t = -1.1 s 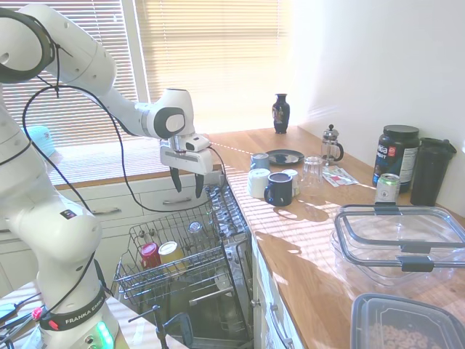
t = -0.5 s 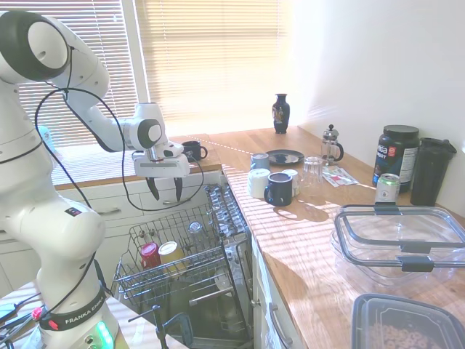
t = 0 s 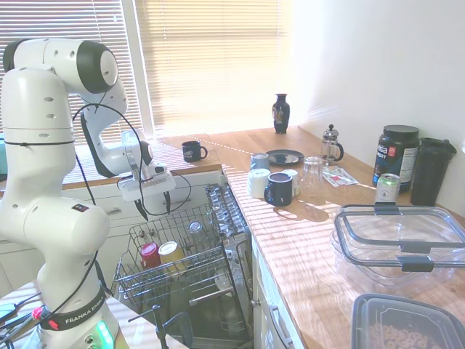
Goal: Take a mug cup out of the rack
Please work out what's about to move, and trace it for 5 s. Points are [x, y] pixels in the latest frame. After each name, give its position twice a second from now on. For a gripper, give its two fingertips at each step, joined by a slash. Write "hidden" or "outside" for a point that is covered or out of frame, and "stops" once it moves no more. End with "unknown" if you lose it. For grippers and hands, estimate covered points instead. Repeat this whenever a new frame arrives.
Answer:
yellow mug: [173, 258] [173, 258] [173, 258] [173, 259] [173, 260] [173, 260] [173, 260] [173, 259] [172, 258] [172, 249] [178, 225]
gripper: [170, 211]/[150, 217] [175, 219]/[157, 229] [171, 231]/[153, 240] [169, 242]/[151, 251] [172, 249]/[155, 259] [175, 251]/[158, 261] [175, 252]/[163, 259] [171, 255]/[165, 258] [169, 254]/[168, 255] [171, 242]/[169, 243] [180, 215]/[178, 216]

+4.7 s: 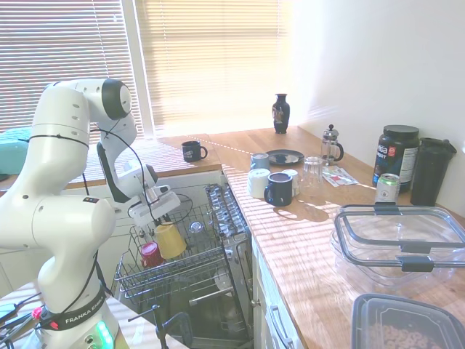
yellow mug: [170, 240] [183, 214] [199, 182] [212, 151] [216, 148] [223, 154] [231, 163] [237, 171] [242, 171] [245, 171] [246, 170]
gripper: [173, 233]/[171, 234] [185, 208]/[183, 209] [202, 178]/[200, 179] [213, 145]/[211, 146] [216, 141]/[214, 141] [224, 150]/[222, 150] [233, 159]/[231, 160] [240, 167]/[238, 168] [246, 168]/[244, 168] [250, 168]/[247, 169] [252, 153]/[244, 155]

